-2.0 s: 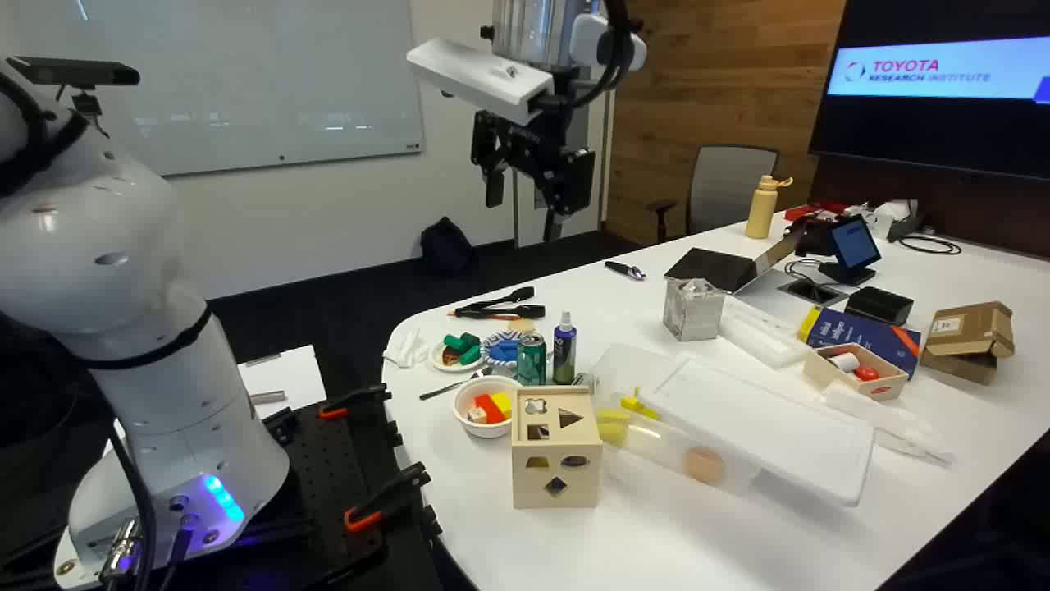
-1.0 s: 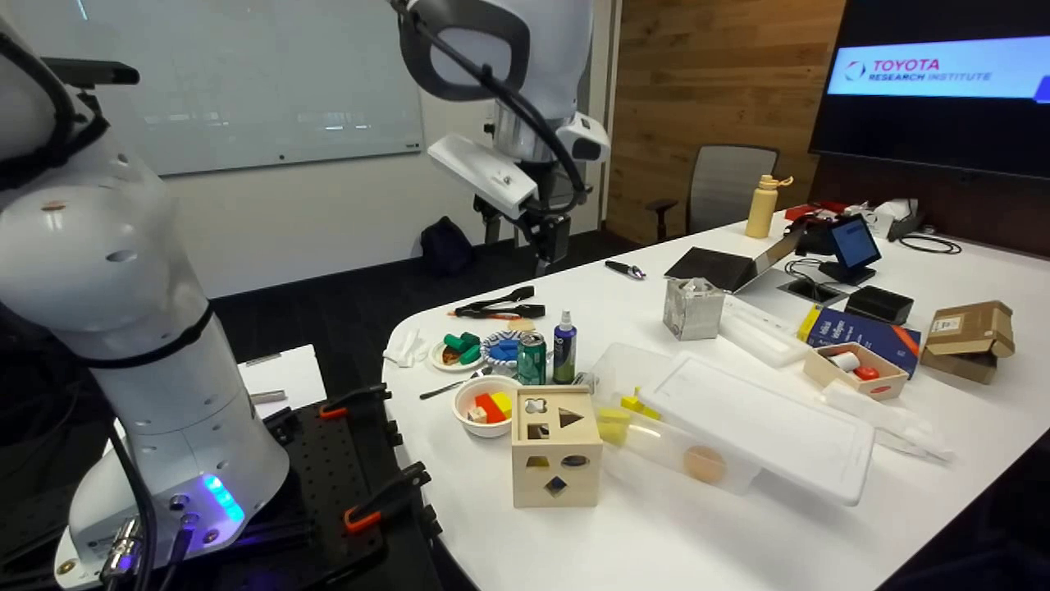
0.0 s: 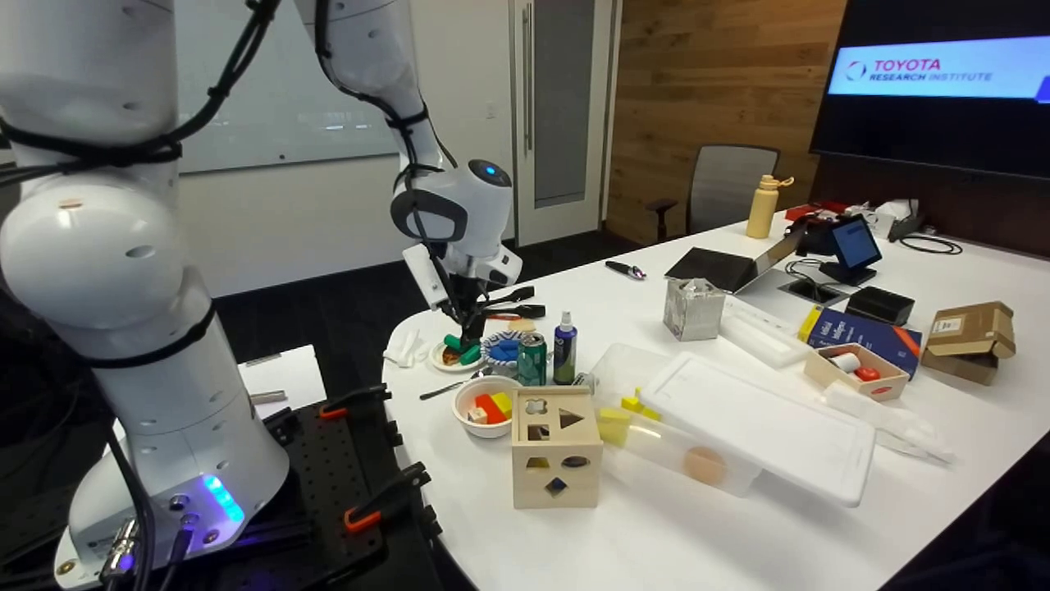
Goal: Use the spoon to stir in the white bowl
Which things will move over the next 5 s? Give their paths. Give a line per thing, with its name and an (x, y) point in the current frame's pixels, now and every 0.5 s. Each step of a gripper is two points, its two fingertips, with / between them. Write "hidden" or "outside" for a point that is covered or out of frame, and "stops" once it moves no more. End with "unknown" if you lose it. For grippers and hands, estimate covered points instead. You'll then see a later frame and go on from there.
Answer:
metal spoon: (458, 384) (458, 384) (458, 384) (458, 385) (458, 386) (458, 385) (458, 382) (459, 377) (459, 376) (456, 362) (453, 347)
gripper: (466, 343)/(448, 314) (461, 367)/(450, 334) (457, 380)/(448, 346) (444, 390)/(437, 357) (447, 402)/(438, 369) (449, 397)/(439, 366) (447, 390)/(443, 377) (446, 380)/(445, 379) (447, 380)/(447, 379) (439, 357)/(438, 356) (441, 341)/(441, 340)

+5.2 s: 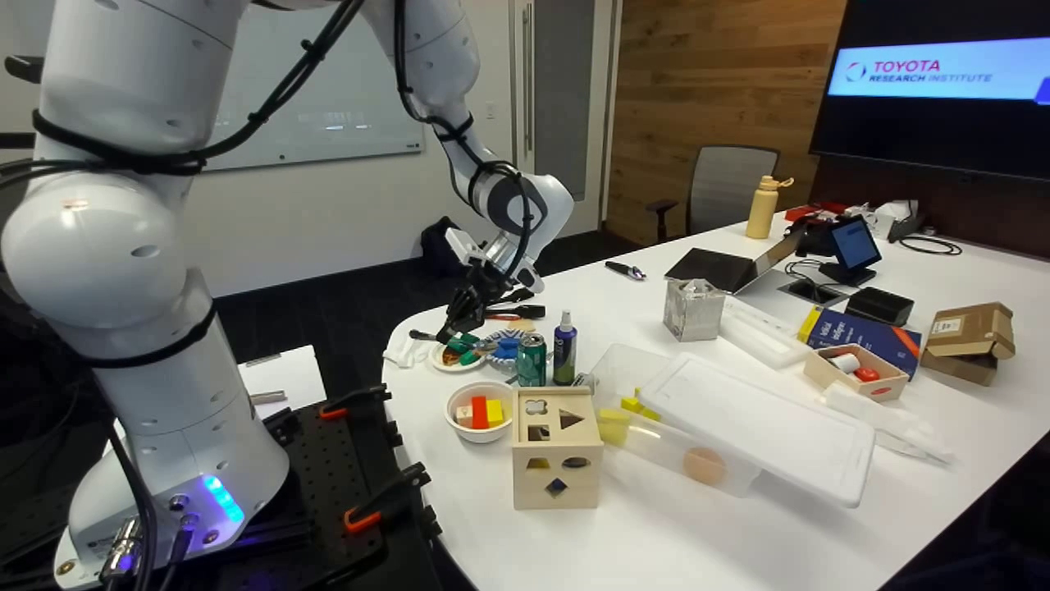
metal spoon: (451, 341) (465, 377) (472, 395) (469, 406) (464, 409) (467, 391) (468, 380) (463, 384) (456, 394) (459, 392) (466, 379)
white bowl: (481, 412) (481, 412) (481, 412) (481, 412) (479, 409) (476, 394) (477, 389) (477, 392) (476, 396) (471, 393) (469, 382)
red block: (479, 412) (479, 412) (479, 412) (479, 412) (477, 410) (472, 397) (474, 390) (473, 392) (471, 396) (469, 394) (469, 384)
yellow block: (494, 410) (494, 410) (494, 410) (494, 410) (492, 405) (489, 390) (490, 387) (489, 389) (487, 392) (486, 389) (484, 379)
small pale wooden block: (464, 412) (464, 412) (464, 412) (464, 412) (464, 414) (463, 398) (463, 391) (461, 394) (459, 399) (458, 396) (459, 386)
gripper: (442, 342)/(441, 342) (453, 378)/(453, 377) (463, 394)/(463, 393) (457, 404)/(457, 403) (454, 410)/(454, 410) (457, 392)/(456, 391) (461, 383)/(461, 382) (443, 375)/(443, 374) (444, 395)/(444, 394) (449, 397)/(448, 397) (455, 381)/(454, 380)

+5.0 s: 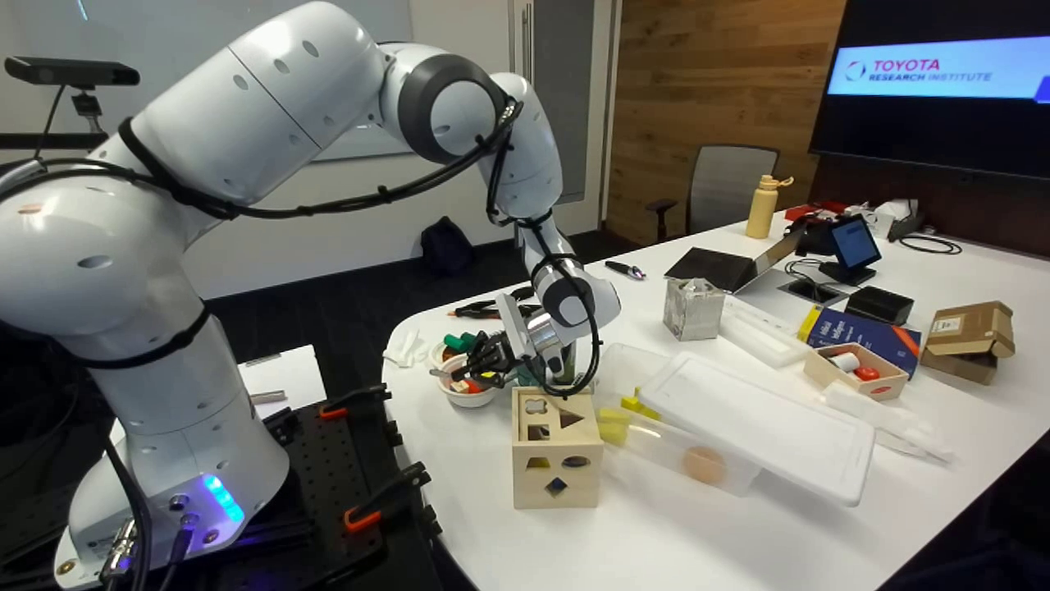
metal spoon: (466, 379) (465, 379) (451, 376) (450, 381) (459, 378) (457, 364) (454, 350) (449, 355) (442, 372) (435, 390) (443, 400)
white bowl: (469, 382) (476, 382) (472, 379) (466, 379) (466, 376) (469, 376) (473, 376) (474, 376) (474, 376) (474, 376) (489, 370)
red block: (469, 384) (471, 384) (469, 381) (464, 381) (463, 378) (466, 377) (469, 376) (471, 376) (472, 377) (472, 378) (487, 372)
yellow block: (484, 379) (487, 379) (486, 378) (479, 376) (477, 373) (480, 372) (483, 371) (484, 371) (484, 370) (484, 369) (499, 364)
gripper: (455, 381)/(454, 380) (455, 382)/(455, 381) (438, 378)/(437, 377) (437, 383)/(436, 382) (448, 381)/(448, 380) (456, 370)/(456, 370) (452, 348)/(452, 347) (428, 358)/(427, 357) (414, 381)/(413, 380) (424, 397)/(423, 397) (450, 398)/(429, 393)

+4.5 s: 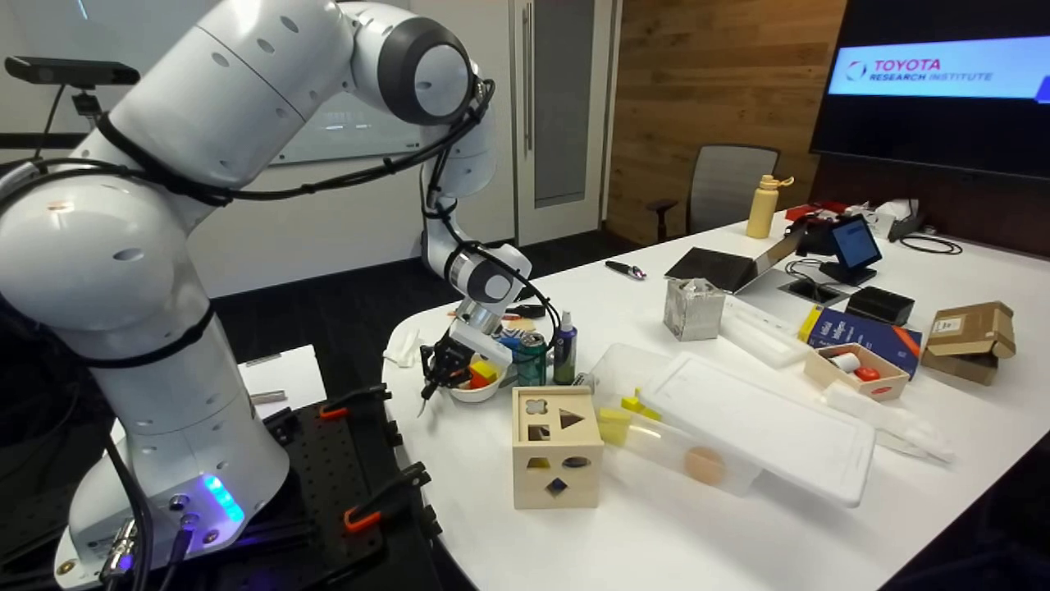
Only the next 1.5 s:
white bowl: (474, 376) (490, 370) stops
red block: (472, 378) (488, 371) stops
yellow block: (484, 369) (500, 363) stops
small pale wooden block: (463, 382) (479, 378) stops
gripper: (426, 398)/(424, 397) (451, 398)/(429, 392) (463, 383)/(425, 375) (480, 351)/(440, 347)

